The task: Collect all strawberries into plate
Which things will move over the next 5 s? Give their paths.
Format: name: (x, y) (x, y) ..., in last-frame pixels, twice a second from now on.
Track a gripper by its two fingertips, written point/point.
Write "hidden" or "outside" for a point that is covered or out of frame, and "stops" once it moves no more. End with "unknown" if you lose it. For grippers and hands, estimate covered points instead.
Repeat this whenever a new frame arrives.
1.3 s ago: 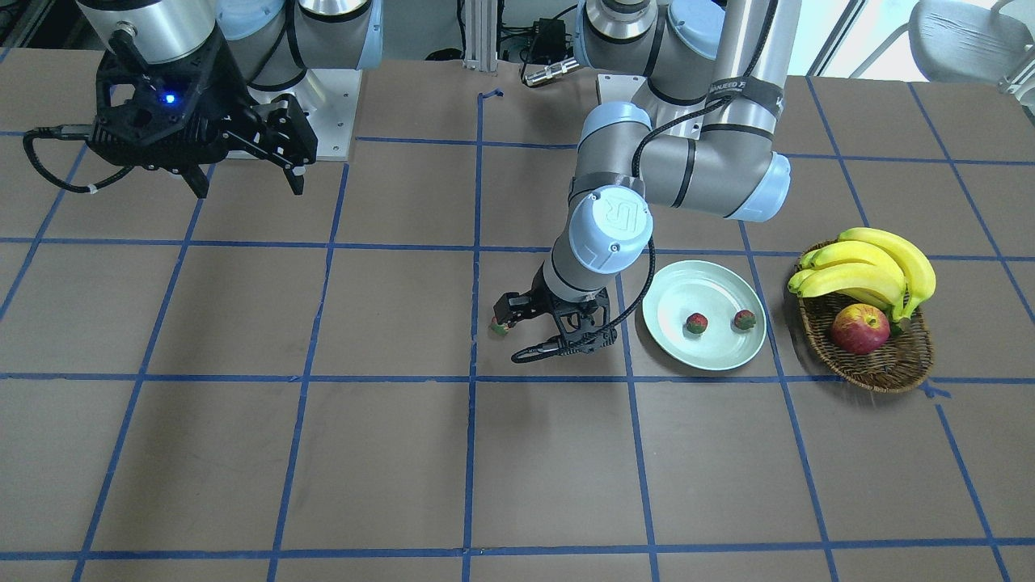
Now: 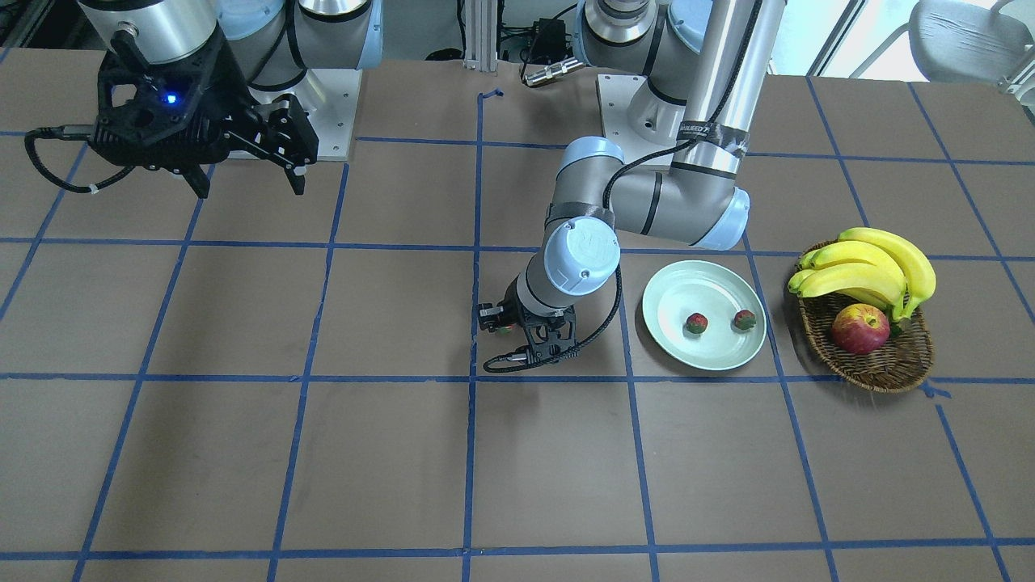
small red strawberry: hidden hidden hidden (662, 350) (696, 345) (730, 340) (742, 338) stops
robot's left gripper: (511, 289)/(478, 296) (508, 298)/(490, 301) (573, 317)/(554, 317) (683, 313)/(664, 312) (711, 296)/(693, 295) (716, 290)/(679, 286) (753, 294)/(697, 289) (779, 249)/(712, 252) (726, 212)/(654, 213) (720, 197)/(648, 197) (726, 192)/(655, 193)

